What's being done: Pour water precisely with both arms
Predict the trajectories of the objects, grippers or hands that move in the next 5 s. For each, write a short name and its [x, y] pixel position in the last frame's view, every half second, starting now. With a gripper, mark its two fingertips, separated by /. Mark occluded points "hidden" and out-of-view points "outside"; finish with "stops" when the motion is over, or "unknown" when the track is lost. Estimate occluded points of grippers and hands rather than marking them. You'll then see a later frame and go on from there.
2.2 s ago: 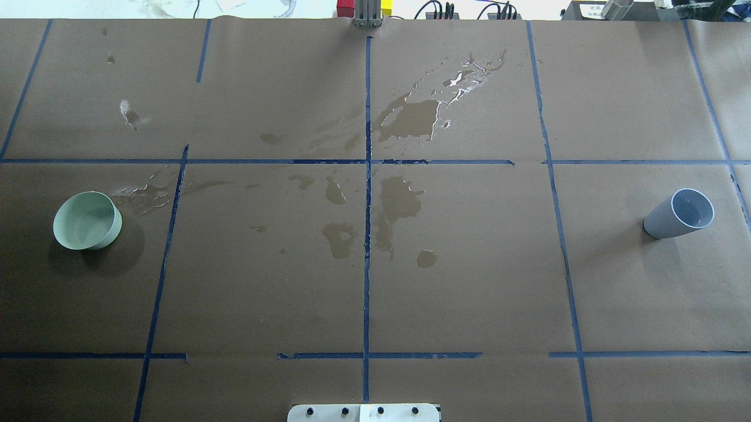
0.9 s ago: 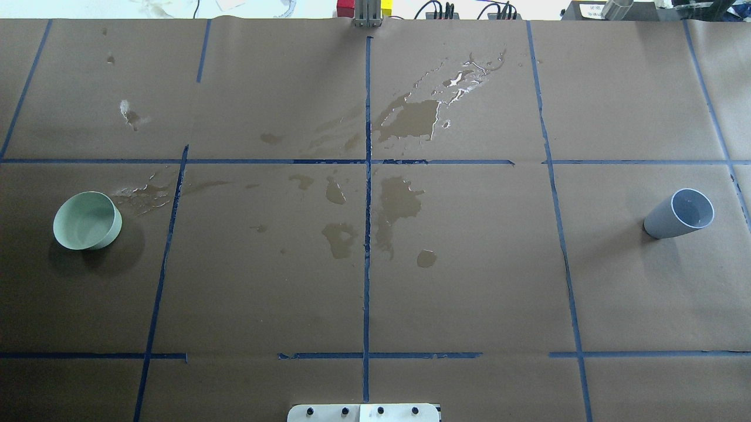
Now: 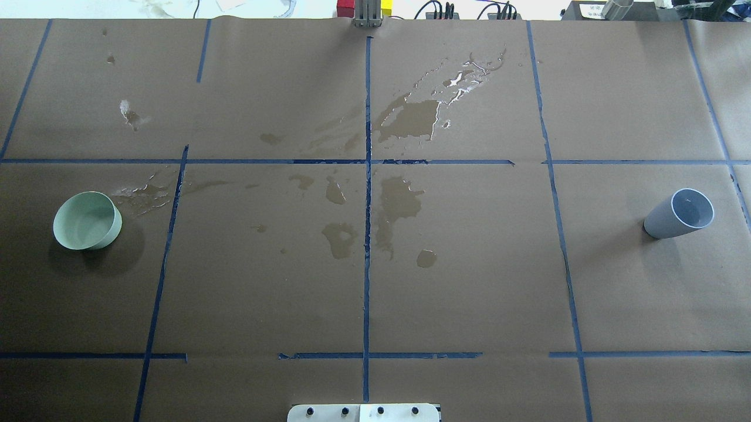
pale green bowl: [87, 220] [87, 220] [87, 220] [87, 220] [87, 220] [87, 220] [88, 221] [139, 206] [252, 194] [341, 200] [366, 205]
robot's left gripper: outside outside outside outside/[21, 214] [15, 225]/[59, 224] [34, 221]/[73, 220] [52, 229]/[74, 228] [93, 211]/[94, 211] [236, 198]/[237, 197] [318, 207]/[319, 207] [340, 209]/[342, 209]

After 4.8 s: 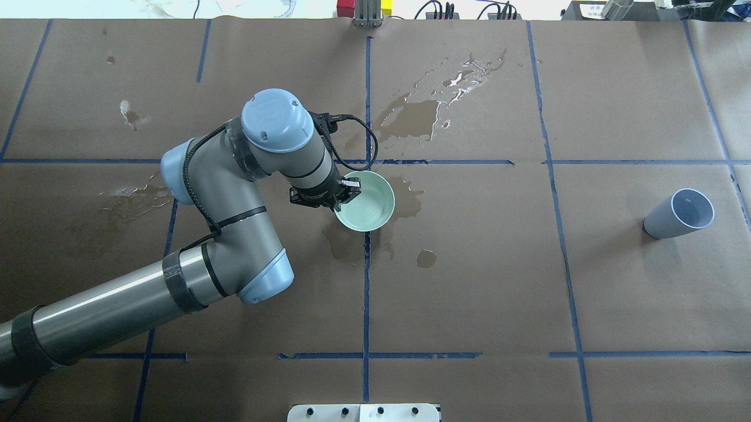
robot's left gripper: [334, 207]/[335, 207] [342, 213]/[343, 213] [341, 218]/[345, 217] [336, 206]/[360, 203] [301, 186]/[344, 175] [284, 185]/[328, 176] [269, 180]/[313, 172] stops
robot's right gripper: outside outside outside outside outside [748, 222]/outside [682, 238]/[719, 228] [687, 240]/[729, 230] [705, 231]/[750, 222] [700, 224]/[746, 214] [694, 224]/[744, 214]

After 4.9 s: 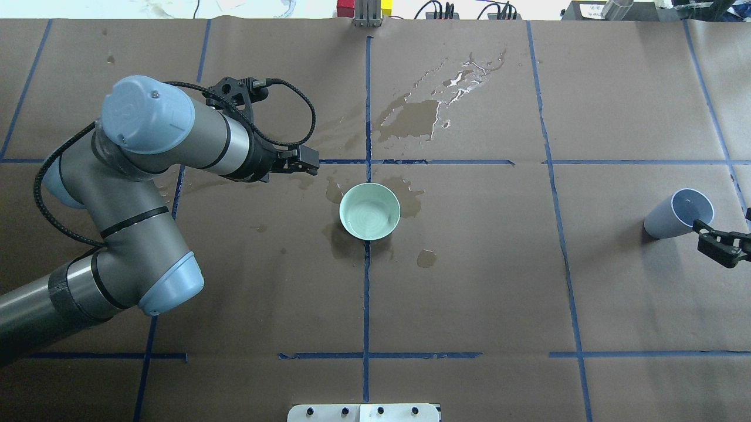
robot's right gripper: [695, 224]/[745, 214] [691, 230]/[741, 223] [683, 232]/[730, 226] [670, 235]/[716, 229] [664, 236]/[710, 230] [654, 237]/[699, 231] [653, 237]/[698, 230] [656, 229]/[700, 224] [654, 224]/[698, 220] [650, 219]/[694, 215] [649, 216]/[693, 212]

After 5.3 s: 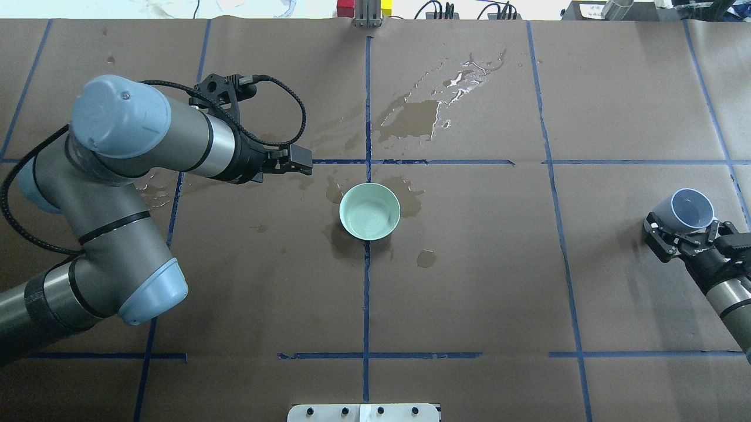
blue cup: [679, 213] [678, 212] [678, 210] [678, 209] [676, 206] [658, 190] [616, 168] [555, 150] [483, 152] [439, 165] [425, 169]
robot's right gripper: [649, 214]/[693, 210] [646, 211]/[689, 206] [645, 210]/[689, 206] [647, 209]/[690, 205] [648, 205]/[685, 202] [639, 189]/[677, 183] [586, 167]/[625, 159] [525, 147]/[565, 138] [451, 158]/[489, 146] [416, 169]/[454, 153] [405, 174]/[439, 152]

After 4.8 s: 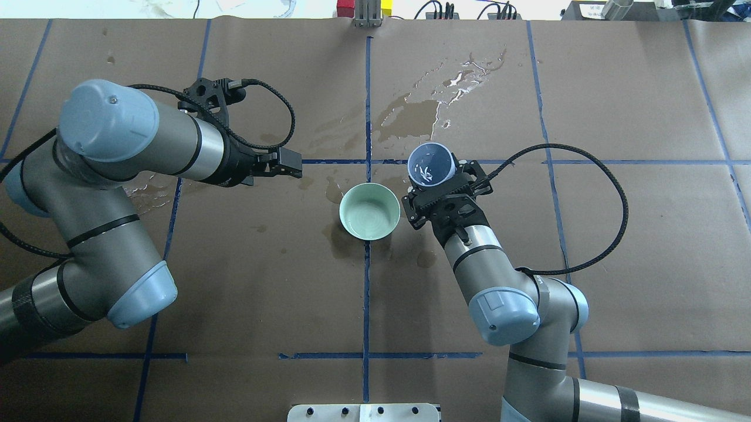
blue cup: [433, 169] [416, 169] [415, 176] [415, 182] [415, 188] [419, 188] [423, 189] [425, 191] [422, 189] [416, 186] [413, 182]
robot's right gripper: [412, 173]/[448, 154] [400, 174]/[432, 150] [399, 186]/[425, 159] [401, 192]/[423, 164] [403, 192]/[422, 164] [407, 193]/[424, 164] [410, 191]/[425, 163] [413, 192]/[426, 163] [410, 192]/[423, 164] [402, 190]/[425, 164] [394, 185]/[429, 165]

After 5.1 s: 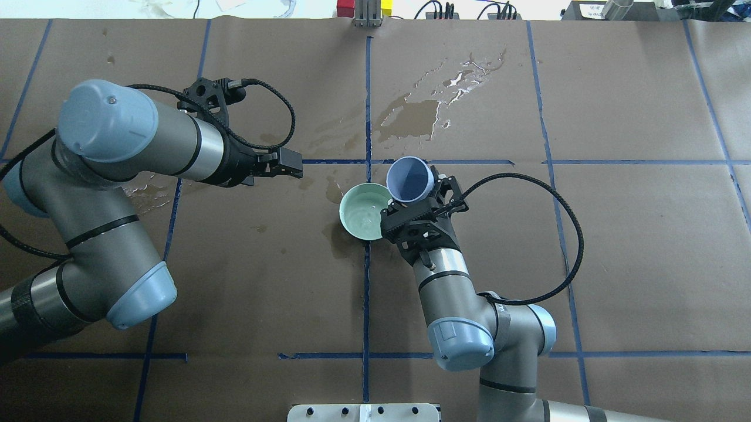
blue cup: [413, 182] [458, 186] [536, 190] [633, 193] [673, 206] [681, 212] [685, 215] stops
robot's right gripper: [395, 184]/[431, 166] [425, 184]/[464, 173] [498, 187]/[537, 180] [597, 190]/[637, 186] [643, 204]/[683, 200] [652, 209]/[690, 206] [656, 212]/[693, 209] [649, 213]/[686, 211] [649, 214]/[689, 212] [653, 214]/[694, 212] [670, 213]/[709, 211]

